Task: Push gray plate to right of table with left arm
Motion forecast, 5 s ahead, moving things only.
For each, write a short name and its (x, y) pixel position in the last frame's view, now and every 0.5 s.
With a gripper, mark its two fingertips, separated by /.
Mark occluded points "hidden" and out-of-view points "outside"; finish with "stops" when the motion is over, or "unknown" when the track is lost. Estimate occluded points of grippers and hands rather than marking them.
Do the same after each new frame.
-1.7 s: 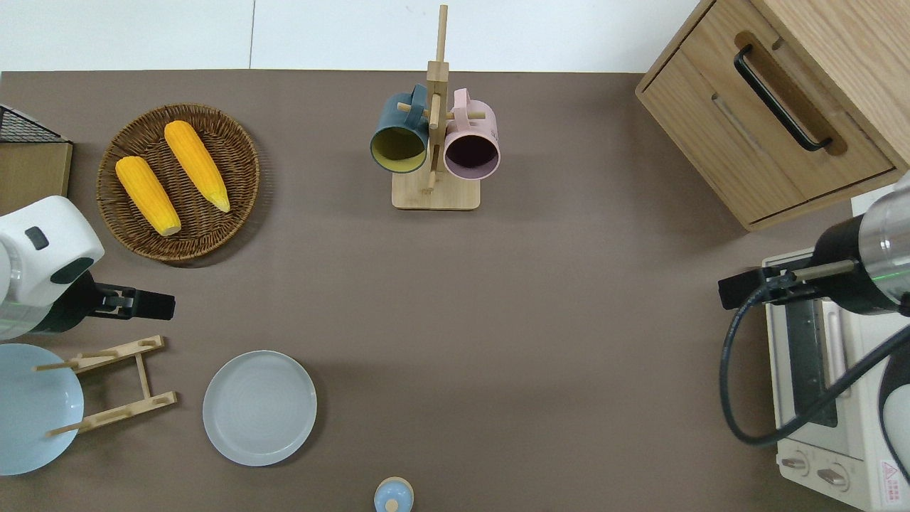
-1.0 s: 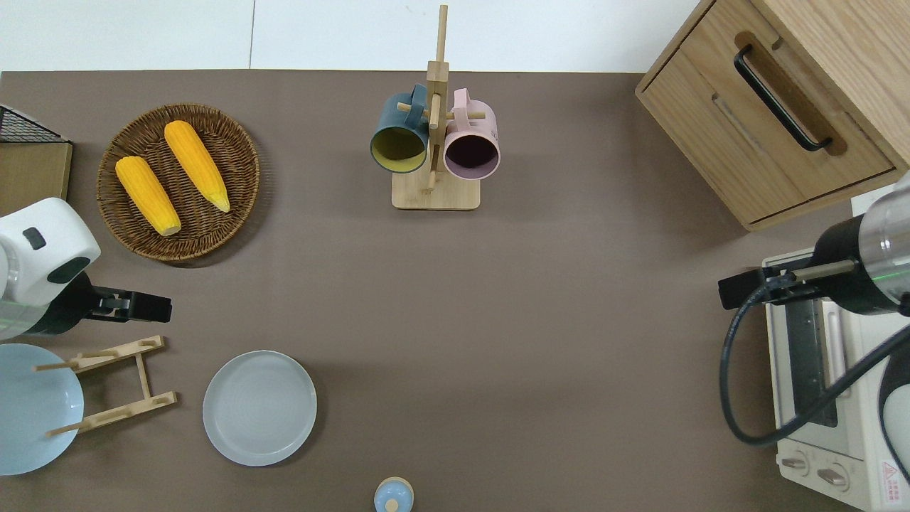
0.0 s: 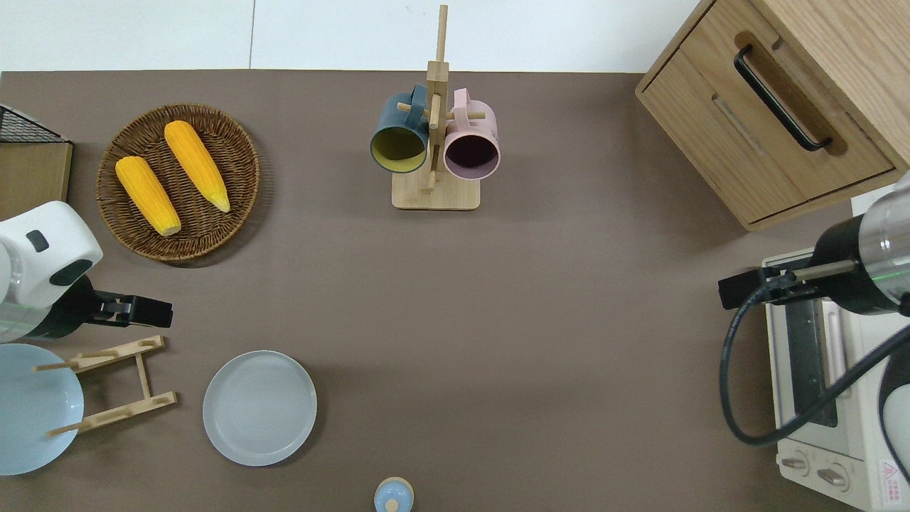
left gripper: (172, 309)/(171, 321) (180, 326)/(179, 339) (188, 343)/(187, 356) (199, 359)/(198, 371) (217, 372)/(216, 383) (231, 382)/(229, 392) (237, 383)/(236, 393) (247, 386)/(246, 396) stops

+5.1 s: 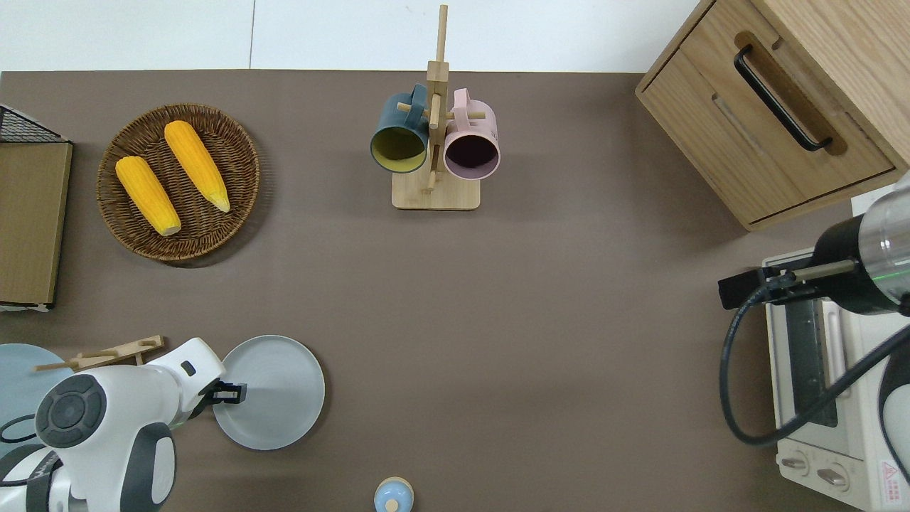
gray plate: (269, 393) (287, 388) (306, 384) (334, 379) (397, 370) (466, 363) (514, 358) (547, 353) (560, 355) (572, 357) (580, 358)
left gripper: (246, 388)/(245, 398) (264, 385)/(263, 395) (283, 383)/(282, 393) (311, 378)/(310, 388) (377, 370)/(378, 380) (450, 365)/(453, 375) (501, 359)/(504, 369) (534, 354)/(537, 364) (548, 356)/(550, 366) (561, 357)/(564, 367) (568, 356)/(571, 366)

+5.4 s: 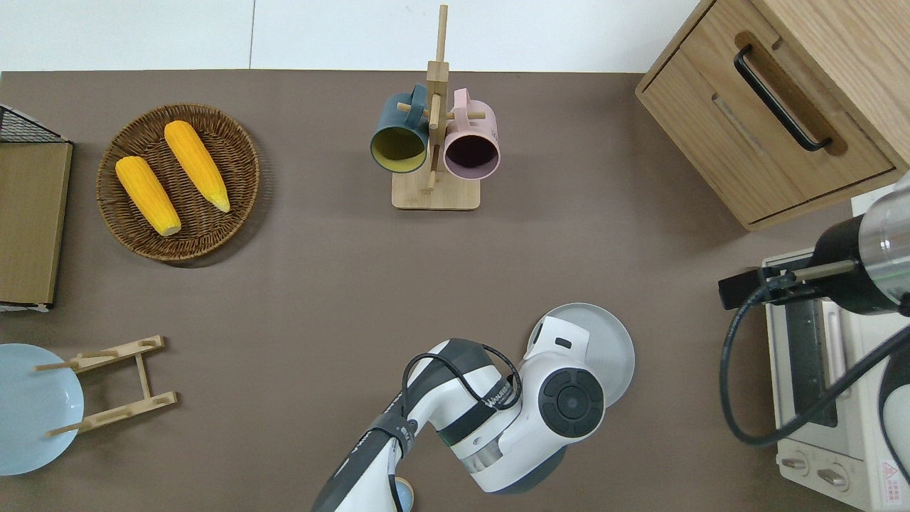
left gripper: (567, 351)/(570, 361) (528, 317)/(531, 327) (464, 290)/(467, 300) (380, 278)/(382, 291) (288, 276)/(289, 291) (188, 290)/(187, 306) (173, 306)/(171, 321) (177, 329)/(175, 343) (150, 333)/(149, 347) (132, 335)/(131, 349) (151, 329)/(149, 343)

